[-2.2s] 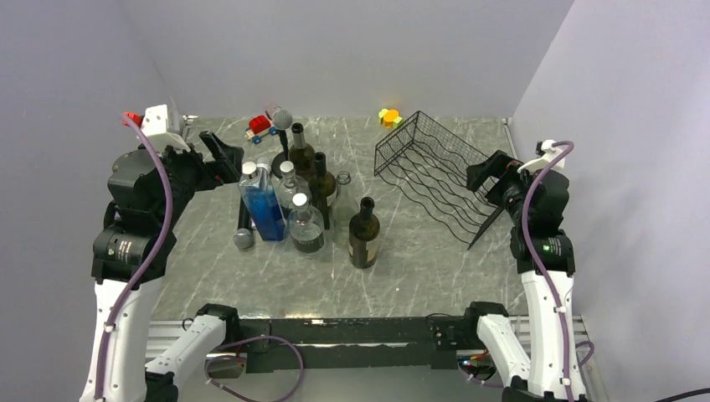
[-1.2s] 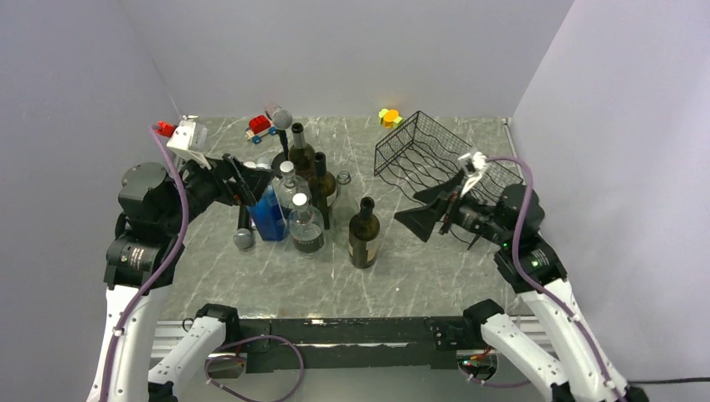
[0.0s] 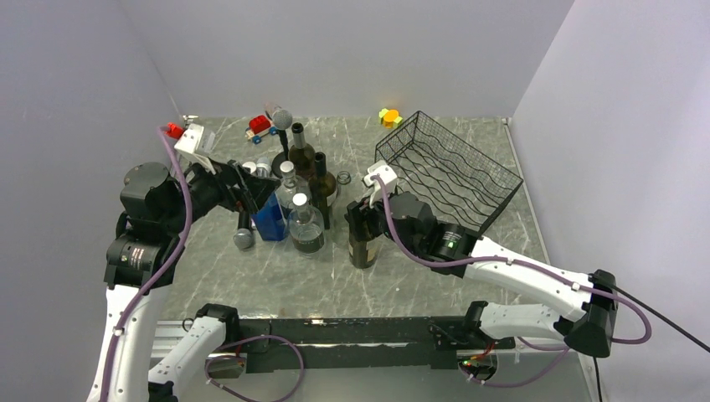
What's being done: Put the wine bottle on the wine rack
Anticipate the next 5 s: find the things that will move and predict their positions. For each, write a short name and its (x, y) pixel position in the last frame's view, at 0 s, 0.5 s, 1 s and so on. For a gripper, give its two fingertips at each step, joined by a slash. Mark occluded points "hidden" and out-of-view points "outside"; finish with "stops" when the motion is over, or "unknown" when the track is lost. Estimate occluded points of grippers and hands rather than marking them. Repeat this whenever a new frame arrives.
dark wine bottle with cream label: (364, 235) (364, 236) (363, 242) (358, 251) (354, 258) (351, 249) (341, 233) (344, 226) (343, 213) (346, 200) (363, 192)
robot's left gripper: (250, 170)/(279, 180) (279, 192)/(294, 216) (313, 220)/(320, 242) (343, 239)/(350, 265) (349, 247)/(354, 278) (357, 263)/(360, 291) (330, 230)/(341, 261) (317, 201)/(321, 236) (328, 167)/(324, 198) stops
robot's right gripper: (345, 215)/(368, 199) (354, 211)/(364, 205) (355, 210)/(364, 203) (357, 216)/(366, 209) (357, 222)/(364, 214) (361, 216)/(368, 208) (383, 210)/(402, 192) (397, 213)/(414, 198) (355, 233)/(375, 220) (352, 244)/(368, 231) (360, 248)/(367, 242)

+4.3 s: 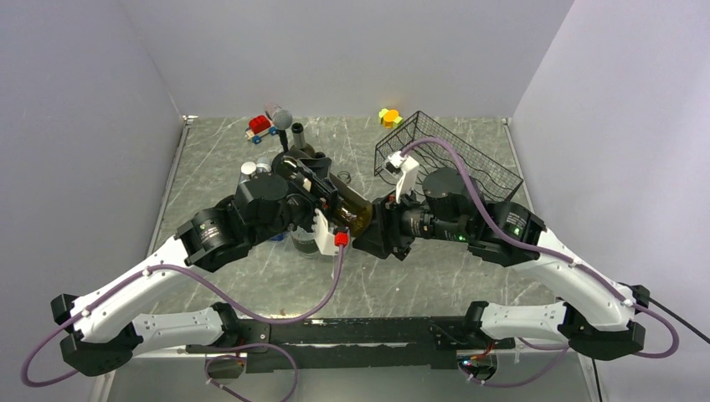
dark wine bottle with cream label: (341, 202) (358, 194) (375, 187) (401, 172) (397, 196) (404, 229) (415, 227) (425, 228) (446, 231) (466, 231) (471, 224)
robot's left gripper: (329, 162)/(322, 191) (327, 167)/(319, 196) (330, 147)/(331, 183) (310, 132)/(333, 172) (300, 156)/(336, 177) (298, 195)/(330, 209) stops
robot's right gripper: (353, 243)/(370, 230) (359, 247)/(365, 241) (383, 241)/(391, 235) (403, 218)/(413, 216) (402, 243)/(412, 243) (404, 266)/(414, 267) (410, 263)/(419, 264) (418, 262)/(427, 264) (433, 263)/(441, 266) (443, 260)/(451, 266) (447, 253)/(455, 258)

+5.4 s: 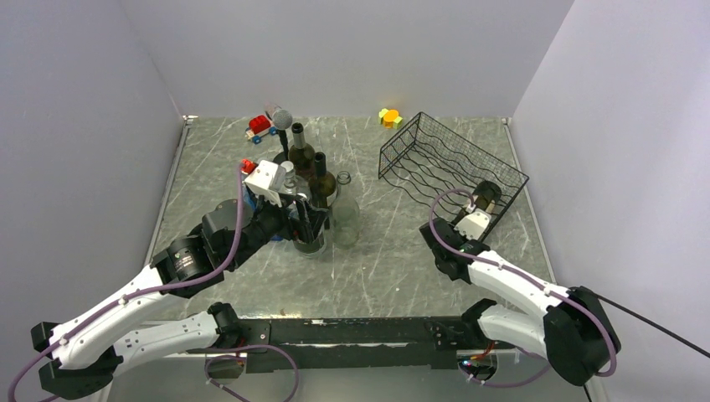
clear glass wine bottle: (345, 214) (345, 214) (345, 214) (345, 214) (345, 214) (345, 214) (346, 214) (354, 211) (373, 206) (383, 225) (386, 226)
robot's left gripper: (294, 198)/(327, 210) (293, 199)/(326, 212) (292, 200)/(325, 213) (282, 196)/(315, 208) (282, 195)/(315, 207) (280, 195)/(313, 207) (279, 197)/(312, 209) (279, 197)/(312, 209) (275, 198)/(309, 210) stops
robot's right gripper: (449, 244)/(458, 249) (452, 239)/(465, 247) (444, 223)/(470, 241) (423, 200)/(453, 209) (343, 197)/(367, 180) (330, 193)/(347, 179) (327, 191)/(351, 176) (359, 176)/(390, 177) (366, 159)/(400, 163) (359, 169)/(391, 173) (373, 170)/(404, 178)

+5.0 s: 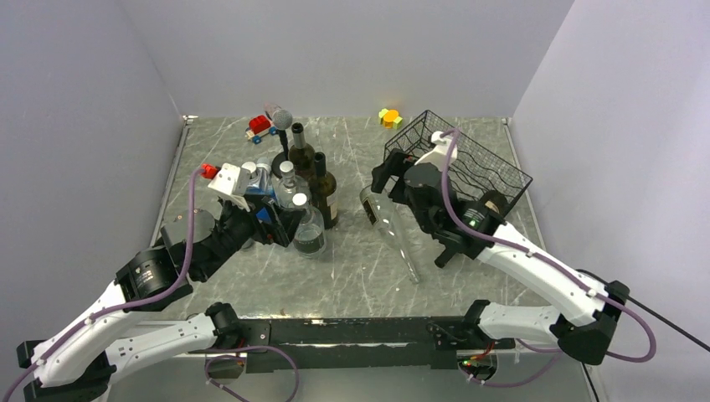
clear glass wine bottle: (386, 225) (385, 225) (380, 224) stops
robot's right gripper: (375, 169)/(406, 178) (387, 171)/(417, 181) (383, 174)/(413, 187) (386, 175)/(417, 190) (379, 172)/(414, 186) (395, 159)/(429, 168) (438, 133)/(470, 146) (491, 115)/(520, 137) (525, 107)/(553, 131) (512, 81)/(544, 98) (472, 101)/(501, 107)

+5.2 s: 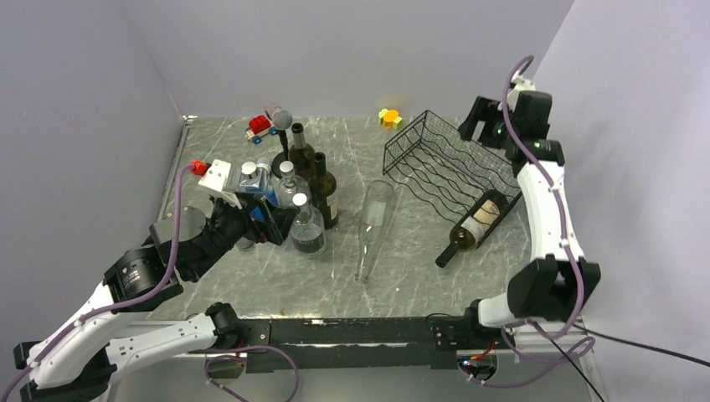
robot's left gripper: (265, 196)/(299, 207) (288, 207)/(320, 218) (313, 221)/(342, 231) (319, 223)/(348, 233) (320, 224)/(349, 235) (320, 224)/(349, 234) (316, 222)/(345, 232) (309, 220)/(339, 230) (305, 220)/(335, 229) (299, 219)/(331, 227) (298, 218)/(329, 227)
robot's right gripper: (459, 129)/(487, 135) (437, 205)/(458, 211) (443, 242)/(464, 252) (444, 253)/(454, 260) (452, 248)/(458, 253) (451, 240)/(468, 252) (439, 214)/(467, 226) (379, 238)/(408, 237) (346, 262)/(374, 261) (353, 256)/(372, 260) (361, 258)/(375, 261)

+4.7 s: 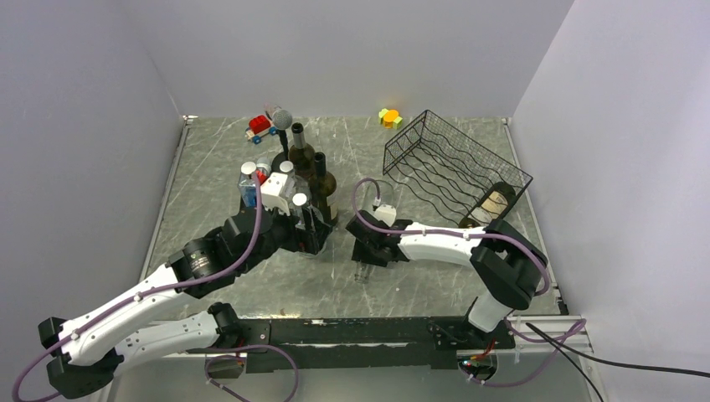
clear glass wine bottle: (374, 223) (380, 222) (396, 229) (423, 228) (435, 229) (444, 218) (449, 205) (453, 195) (459, 188) stops
robot's left gripper: (299, 219)/(330, 227) (298, 218)/(329, 227) (297, 217)/(328, 227) (297, 217)/(328, 227) (297, 217)/(328, 227) (296, 218)/(327, 227) (296, 214)/(328, 224) (295, 213)/(327, 223) (292, 214)/(324, 224) (288, 214)/(321, 223) (279, 207)/(312, 215)
robot's right gripper: (357, 256)/(371, 259) (368, 254)/(382, 256) (387, 261)/(401, 263) (410, 259)/(425, 262) (415, 258)/(430, 263) (425, 244)/(438, 249) (433, 231)/(446, 236) (439, 221)/(451, 226) (441, 214)/(455, 220) (435, 202)/(459, 213) (393, 196)/(419, 196)

